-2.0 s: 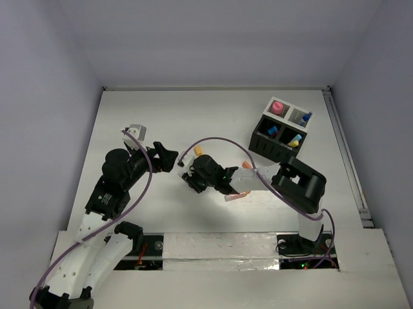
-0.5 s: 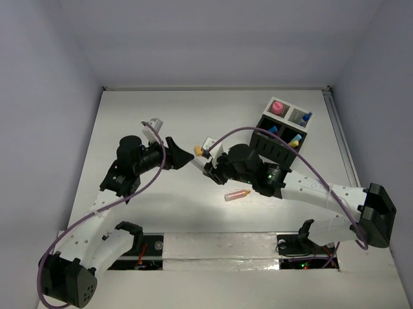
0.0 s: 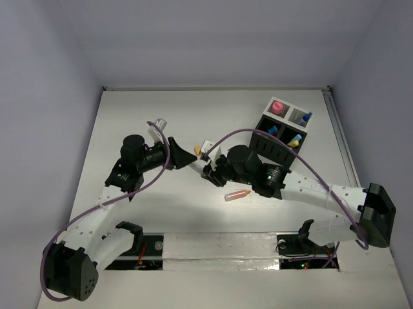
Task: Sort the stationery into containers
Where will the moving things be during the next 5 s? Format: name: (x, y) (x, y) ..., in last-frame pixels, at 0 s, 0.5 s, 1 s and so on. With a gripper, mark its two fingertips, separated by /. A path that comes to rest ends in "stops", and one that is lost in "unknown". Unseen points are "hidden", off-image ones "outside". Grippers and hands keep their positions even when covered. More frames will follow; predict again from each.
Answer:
grey highlighter with orange tip: (201, 169) (200, 167) (199, 165) (190, 156) (187, 152) (185, 154) (184, 155) (183, 156) (189, 153) (209, 144) (213, 166)
robot's left gripper: (191, 156)/(196, 157) (194, 158)/(197, 158) (193, 155)/(195, 155) (182, 146)/(184, 146) (183, 145)/(184, 145) (180, 148)/(181, 148) (179, 151)/(179, 151) (179, 151)/(179, 152) (179, 151)/(179, 152) (184, 157)/(187, 159) (193, 168)/(197, 172)
robot's right gripper: (200, 175)/(203, 170) (199, 171)/(202, 166) (198, 168)/(205, 156) (190, 165)/(203, 152) (185, 171)/(192, 164) (179, 164)/(190, 157) (182, 153)/(186, 150) (182, 152)/(185, 150) (183, 152)/(183, 152) (207, 137)/(208, 136) (213, 164)/(213, 163)

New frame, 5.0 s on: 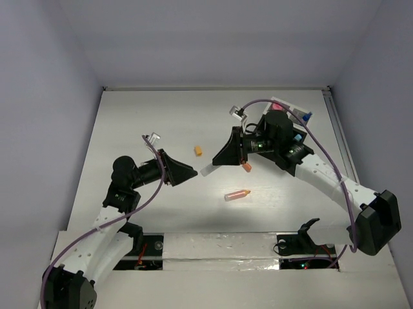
grey highlighter with orange tip: (214, 166) (208, 168) (202, 169) (198, 170) (186, 159) (182, 152) stops
dark orange cap: (247, 167) (247, 167) (247, 167) (247, 167) (247, 167) (247, 167) (247, 167) hidden hidden (230, 160) (231, 161)
robot's left gripper: (193, 167)/(197, 171) (196, 171)/(198, 176) (197, 175)/(199, 179) (198, 178)/(199, 179) (194, 170)/(195, 171) (187, 157)/(188, 158) stops
robot's right gripper: (213, 162)/(213, 161) (208, 169)/(208, 168) (196, 169)/(196, 168) (190, 172)/(190, 171) (199, 156)/(202, 148) (233, 154)/(235, 154) (245, 167)/(252, 165) (237, 171)/(250, 169) (220, 166)/(231, 164) (219, 160)/(227, 158) (225, 162)/(234, 151)

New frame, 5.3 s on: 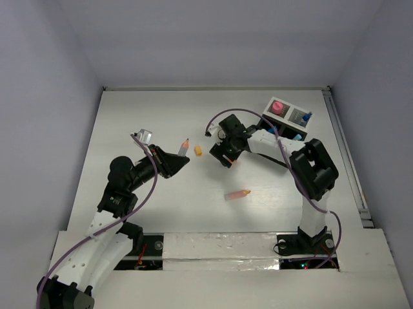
grey highlighter with orange tip: (183, 151) (183, 151) (183, 151) (186, 150) (190, 147) (190, 142) stops
dark orange cap: (231, 161) (231, 162) (232, 162) (219, 147) (201, 126) (201, 120) stops
robot's left gripper: (187, 157)/(188, 158) (187, 157)/(188, 158) (187, 157)/(188, 158) (188, 157)/(189, 157) (196, 152)/(197, 153) (195, 147)/(195, 148) stops
robot's right gripper: (223, 165)/(231, 153) (226, 168)/(233, 158) (229, 165)/(231, 162) (216, 141)/(219, 139) (196, 124)/(197, 123) (199, 114)/(199, 113) (197, 115)/(197, 115) stops

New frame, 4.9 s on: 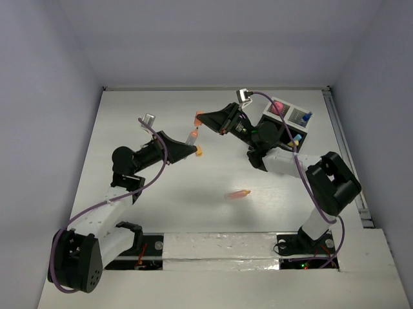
grey highlighter with orange tip: (190, 141) (188, 140) (188, 140) (188, 139) (187, 140) (186, 141) (186, 141) (188, 144) (188, 145) (190, 146) (224, 133)
dark orange cap: (199, 118) (196, 121) (194, 123) (192, 123) (192, 125) (192, 127) (194, 126) (196, 128) (197, 131) (197, 132) (229, 119)
robot's left gripper: (196, 146)/(196, 147) (194, 144)/(194, 144) (195, 144)/(194, 144) (195, 143)/(194, 142) (193, 146)/(192, 146) (192, 147)/(191, 147) (193, 145)/(193, 146) (195, 147)/(194, 147) (196, 150)/(195, 151) (189, 141)/(191, 150) (166, 145)/(182, 157)
robot's right gripper: (197, 114)/(196, 115) (195, 117)/(194, 117) (191, 121)/(191, 120) (189, 121)/(190, 120) (190, 126)/(189, 126) (190, 127)/(189, 127) (190, 126)/(189, 125) (191, 130)/(190, 128) (193, 134)/(192, 132) (187, 148)/(187, 146) (217, 115)/(218, 115)

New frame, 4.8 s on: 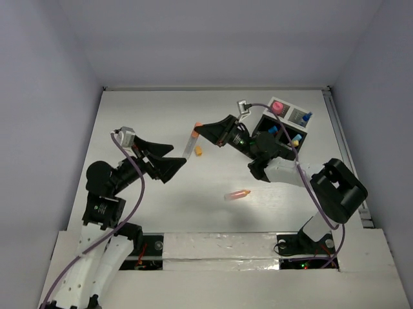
grey highlighter with orange tip: (190, 145) (275, 116) hidden hidden hidden hidden hidden hidden hidden (287, 141) (287, 141)
dark orange cap: (197, 129) (277, 104) hidden hidden hidden hidden (293, 135) stops
pinkish highlighter with yellow-orange tip: (237, 195) (237, 195) (237, 195) (237, 195) (237, 195) (237, 195) (237, 195) (236, 193) (233, 183) (225, 164) (224, 162)
robot's left gripper: (173, 145)/(186, 157) (170, 153)/(186, 163) (171, 156)/(188, 167) (171, 155)/(188, 167) (185, 162)/(196, 170) (216, 185)/(229, 195) (229, 187)/(240, 198) (232, 190)/(237, 196) (227, 186)/(230, 189) (222, 163)/(226, 165) (221, 166)/(225, 168)
robot's right gripper: (195, 126)/(195, 126) (273, 100)/(276, 101) (300, 117)/(305, 118) (295, 119)/(301, 121) (285, 119)/(299, 123) (268, 131)/(272, 131) (259, 141)/(266, 140) (260, 142)/(267, 141) (258, 147)/(266, 147) (228, 165)/(238, 163) (221, 159)/(226, 159)

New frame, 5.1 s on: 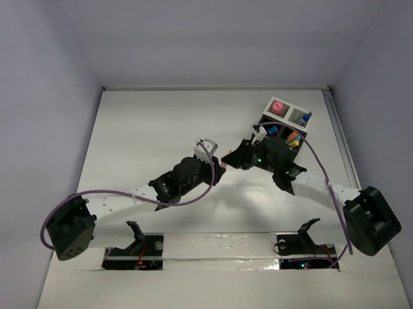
pinkish highlighter with yellow-orange tip: (224, 163) (221, 161) (215, 158) (212, 157) (198, 153) (183, 149) (179, 152) (178, 153) (181, 156) (188, 164) (192, 163)
yellow-orange cap: hidden hidden (198, 151) (198, 151) hidden (198, 151) (198, 151) (199, 151) (199, 151) hidden (197, 131)
robot's left gripper: (221, 166)/(225, 168) (214, 162)/(223, 166) (213, 162)/(219, 166) (216, 165)/(218, 166) (202, 160)/(204, 160) (187, 156)/(189, 156) (183, 159)/(186, 160) (182, 161)/(185, 161) (183, 161)/(186, 162) (191, 171)/(193, 171) (195, 170)/(198, 170)
robot's right gripper: (221, 159)/(224, 159) (220, 153)/(221, 153) (211, 151)/(212, 151) (209, 153)/(209, 153) (209, 155)/(208, 152) (205, 148)/(215, 146) (193, 149)/(205, 145) (193, 152)/(204, 147) (200, 149)/(204, 148) (203, 147)/(208, 146) (197, 127)/(201, 127)

